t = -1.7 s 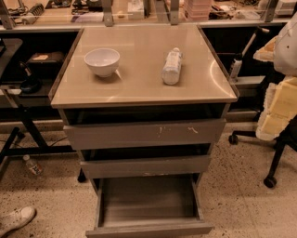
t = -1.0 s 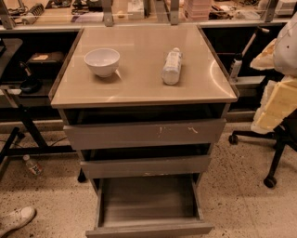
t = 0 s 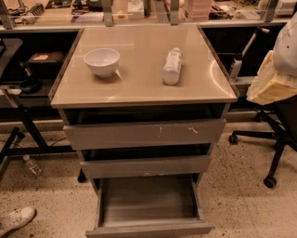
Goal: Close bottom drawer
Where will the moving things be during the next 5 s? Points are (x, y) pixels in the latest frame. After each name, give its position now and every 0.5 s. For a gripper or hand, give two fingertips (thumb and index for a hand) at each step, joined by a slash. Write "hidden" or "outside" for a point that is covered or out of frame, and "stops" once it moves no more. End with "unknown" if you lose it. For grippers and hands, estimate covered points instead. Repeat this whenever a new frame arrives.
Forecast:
robot gripper with yellow fingers: (248, 99)/(248, 94) (249, 100)/(249, 95) (235, 120)/(235, 116) (213, 155)/(214, 151) (203, 182)/(203, 178) (197, 201)/(197, 198) (190, 224)/(190, 220) (182, 236)/(182, 233) (180, 236)/(180, 236) stops
human hand: outside outside outside outside outside outside (1, 137)/(7, 139) outside outside outside (0, 154)/(5, 157)

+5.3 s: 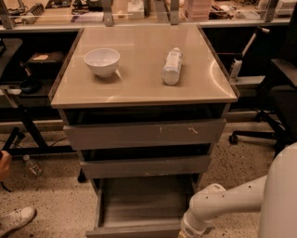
robot gripper with yellow fingers: (178, 236)/(179, 236) (179, 236)/(179, 236) (178, 236)/(178, 236) (176, 236)/(177, 236) (175, 236)/(176, 236) (175, 236)/(176, 236) (175, 236)/(176, 236) (174, 236)/(178, 229) (173, 236)/(178, 226) (174, 236)/(177, 229) (175, 236)/(176, 236)

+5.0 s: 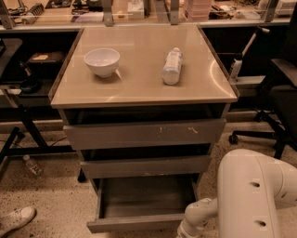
gray wooden drawer: (148, 202) (148, 202) (148, 202) (148, 202) (148, 202) (148, 202) (148, 201) (147, 194) stops
robot gripper with yellow fingers: (175, 236)/(176, 236) (175, 236)/(176, 236) (172, 235)/(172, 233) (168, 232)/(168, 229) (167, 232)/(167, 229) (167, 232)/(167, 228) (163, 236)/(168, 221) (163, 236)/(171, 213) (164, 236)/(170, 215) (165, 233)/(169, 221) (167, 231)/(167, 228)

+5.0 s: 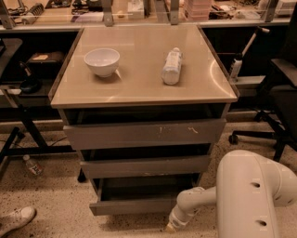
gray wooden drawer: (147, 192) (147, 192) (147, 192) (147, 192) (147, 192) (147, 192) (147, 192) (146, 189) (146, 184) stops
robot gripper with yellow fingers: (167, 231)/(167, 228) (165, 226)/(165, 223) (164, 220)/(164, 217) (165, 217)/(165, 214) (165, 213)/(165, 210) (165, 211)/(165, 208) (165, 211)/(165, 208) (162, 220)/(168, 201) (160, 225)/(170, 193) (162, 220)/(167, 201) (165, 212)/(166, 208)

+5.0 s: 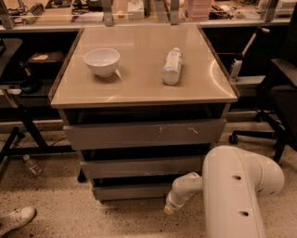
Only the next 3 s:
robot gripper with yellow fingers: (165, 212)/(166, 208) (166, 209)/(166, 207) (167, 204)/(167, 201) (166, 198)/(166, 196) (165, 194)/(165, 192) stops

